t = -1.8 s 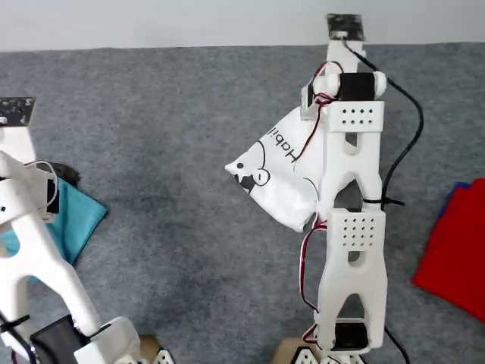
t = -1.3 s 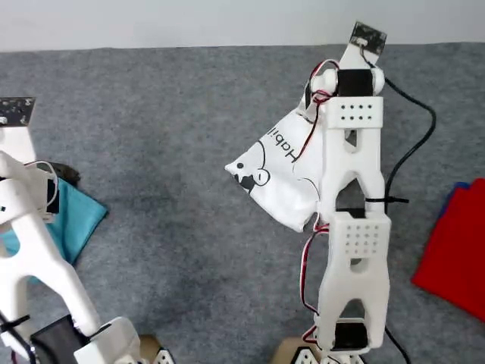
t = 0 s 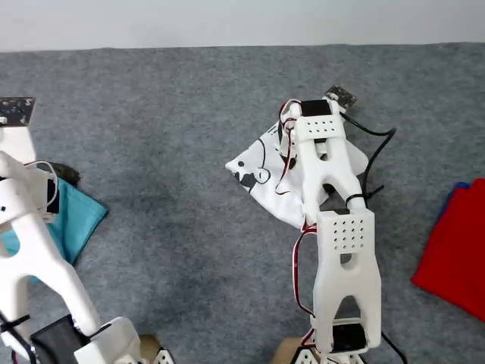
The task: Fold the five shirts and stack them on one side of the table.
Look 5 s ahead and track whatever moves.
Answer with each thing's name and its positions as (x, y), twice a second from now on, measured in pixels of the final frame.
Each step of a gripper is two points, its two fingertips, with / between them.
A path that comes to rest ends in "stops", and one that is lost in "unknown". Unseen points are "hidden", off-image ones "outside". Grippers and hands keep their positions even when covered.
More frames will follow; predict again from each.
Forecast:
white shirt with cartoon print: (297, 168) (314, 167) (331, 166) (363, 184) (408, 197) (442, 214) (458, 233) (456, 243) stops
left gripper: (52, 211)/(44, 212) (52, 211)/(44, 212) (52, 211)/(44, 212) (53, 210)/(46, 212) (69, 205)/(61, 206) (73, 203)/(66, 205) stops
right gripper: (290, 162)/(302, 168) (314, 160)/(324, 166) (338, 158)/(347, 163) (366, 175)/(375, 179) (415, 189)/(424, 194) (459, 210)/(467, 215) (473, 238)/(481, 244) (472, 254)/(483, 264) (462, 221)/(479, 233) (448, 206)/(467, 218) (434, 199)/(454, 210)

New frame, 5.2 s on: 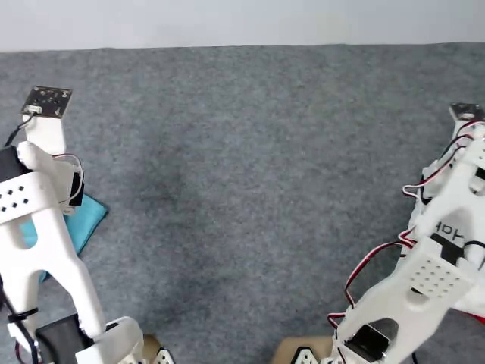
right gripper: (429, 196)/(449, 206) (429, 196)/(449, 206) (424, 196)/(444, 206) (416, 196)/(436, 206) (416, 203)/(436, 214) (404, 221)/(426, 231) (413, 206)/(434, 216) (422, 191)/(442, 202) (420, 216)/(440, 226) (415, 250)/(435, 259) (421, 238)/(441, 249)

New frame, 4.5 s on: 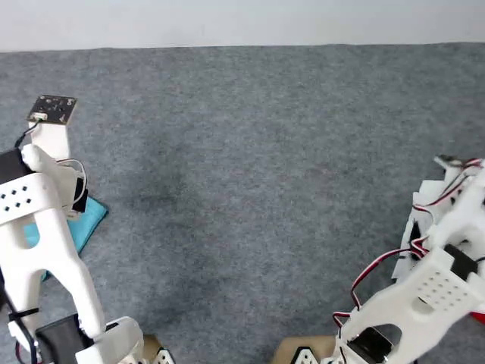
right gripper: (415, 250)/(435, 259) (421, 238)/(441, 249) (395, 273)/(415, 281) (438, 254)/(457, 263) (461, 268)/(478, 278) (457, 276)/(472, 285) (455, 279)/(468, 288) (455, 279)/(465, 287) (454, 279)/(465, 286) (453, 276)/(463, 284) (456, 280)/(465, 287)

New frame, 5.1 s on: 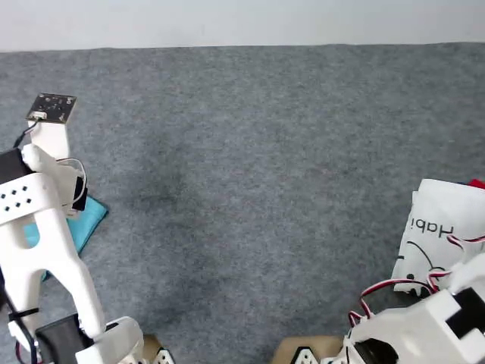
white shirt with cartoon print: (451, 244) (451, 244) (459, 243) (463, 245) (462, 246) (462, 246) (460, 247) stops
right gripper: (457, 281)/(466, 287) (458, 281)/(467, 287) (470, 277)/(478, 284) (473, 274)/(483, 282) (465, 260)/(481, 271) (448, 249)/(466, 260) (435, 252)/(454, 262) (432, 259)/(450, 270) (456, 275)/(474, 284) (466, 292)/(482, 301) (457, 268)/(472, 277)

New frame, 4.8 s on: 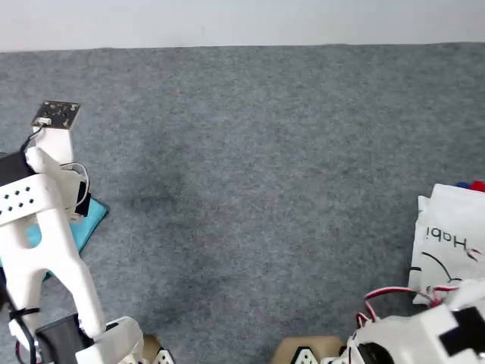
teal shirt: (45, 221) (45, 221) (45, 221) (45, 221) (45, 221) (45, 221) (47, 220) (131, 202) (196, 189) (186, 190) (185, 190)
left gripper: (83, 214)/(75, 213) (83, 214)/(75, 213) (83, 213)/(75, 213) (69, 212)/(60, 212) (59, 221)/(38, 218) (54, 230)/(31, 225) (51, 208)/(42, 206) (114, 173)/(107, 170) (161, 154)/(153, 152) (128, 145)/(111, 143) (87, 152)/(64, 152)
right gripper: (470, 288)/(483, 297) (437, 238)/(454, 247) (426, 205)/(443, 213) (421, 197)/(434, 204) (415, 214)/(426, 220) (413, 230)/(423, 236) (423, 238)/(433, 244) (439, 256)/(450, 262) (436, 275)/(447, 281) (396, 280)/(408, 285) (307, 254)/(320, 250)

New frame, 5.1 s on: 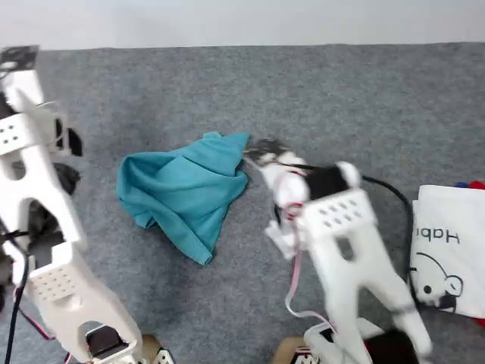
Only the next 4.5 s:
teal shirt: (185, 190) (185, 190) (185, 190) (185, 191) (184, 191) (184, 191) (183, 188) (199, 182) (224, 181) (233, 182)
left gripper: (78, 154)/(55, 155) (53, 168)/(28, 170) (49, 170)/(24, 171) (49, 170)/(24, 171) (49, 170)/(24, 171) (50, 176)/(27, 177) (52, 181)/(31, 180) (102, 164)/(83, 163) (167, 174)/(150, 166) (175, 212)/(157, 198)
right gripper: (286, 247)/(300, 241) (207, 251)/(223, 244) (176, 265)/(193, 259) (179, 270)/(194, 264) (181, 274)/(195, 270) (187, 269)/(197, 264) (200, 242)/(207, 237) (260, 172)/(268, 169) (326, 155)/(335, 155) (346, 152)/(354, 153)

